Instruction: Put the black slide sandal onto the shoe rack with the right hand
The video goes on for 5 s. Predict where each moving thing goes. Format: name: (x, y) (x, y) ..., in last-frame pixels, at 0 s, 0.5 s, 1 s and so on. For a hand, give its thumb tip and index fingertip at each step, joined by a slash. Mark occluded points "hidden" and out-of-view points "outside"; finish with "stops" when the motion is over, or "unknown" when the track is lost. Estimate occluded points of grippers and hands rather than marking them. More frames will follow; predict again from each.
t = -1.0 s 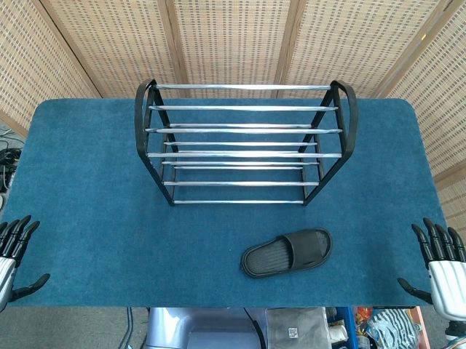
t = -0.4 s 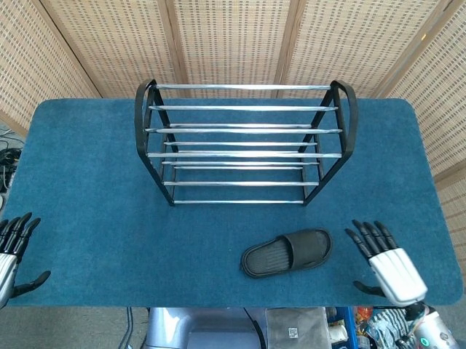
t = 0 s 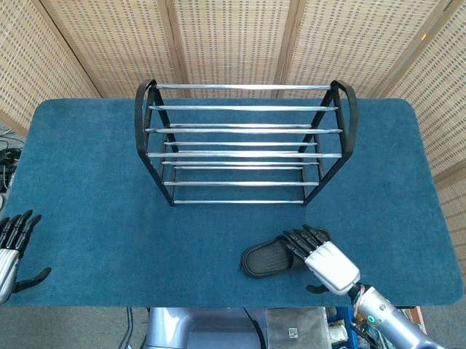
black slide sandal: (287, 253) (287, 253) (287, 253) (287, 253) (285, 254) (278, 253) (275, 246) (265, 222) (258, 188) (252, 170) (250, 159)
left robot hand: (50, 269)/(41, 216) (49, 267)/(40, 214) (48, 266)/(37, 213) (48, 266)/(38, 213) (49, 265)/(38, 212) (49, 264)/(38, 211) (48, 259)/(37, 206) (50, 256)/(39, 204) stops
right robot hand: (307, 287)/(280, 241) (284, 281)/(257, 238) (276, 278)/(250, 237) (276, 276)/(252, 239) (272, 277)/(249, 249) (266, 282)/(240, 261) (265, 284)/(236, 269) (258, 263)/(226, 249) (252, 228)/(221, 219) (245, 209)/(215, 200) (241, 197)/(212, 184)

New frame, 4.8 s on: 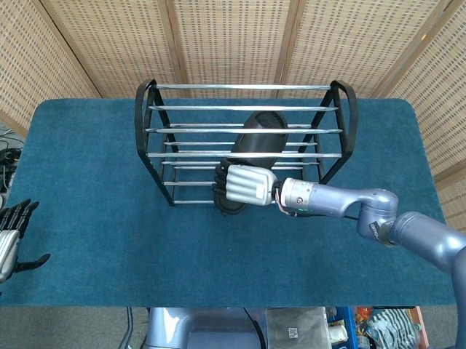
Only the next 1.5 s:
black slide sandal: (252, 161) (247, 155) (241, 153) (239, 153)
right robot hand: (242, 198)/(213, 188) (240, 196)/(211, 178) (241, 199)/(214, 184) (259, 215)/(230, 204)

